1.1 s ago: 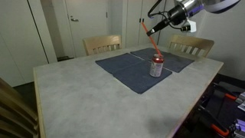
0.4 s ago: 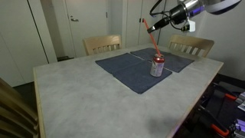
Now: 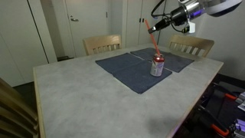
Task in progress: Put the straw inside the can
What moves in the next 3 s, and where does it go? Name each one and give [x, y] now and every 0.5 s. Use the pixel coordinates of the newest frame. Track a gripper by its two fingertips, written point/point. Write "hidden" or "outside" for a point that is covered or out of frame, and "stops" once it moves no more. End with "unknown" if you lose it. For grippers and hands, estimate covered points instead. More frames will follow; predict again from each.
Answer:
red straw: [153, 39] [154, 45] stops
gripper: [150, 32]/[149, 32] [150, 33]/[149, 32] [152, 32]/[151, 31] [152, 32]/[151, 30] [152, 25]/[150, 26] [151, 27]/[152, 31] [156, 29]/[161, 34]

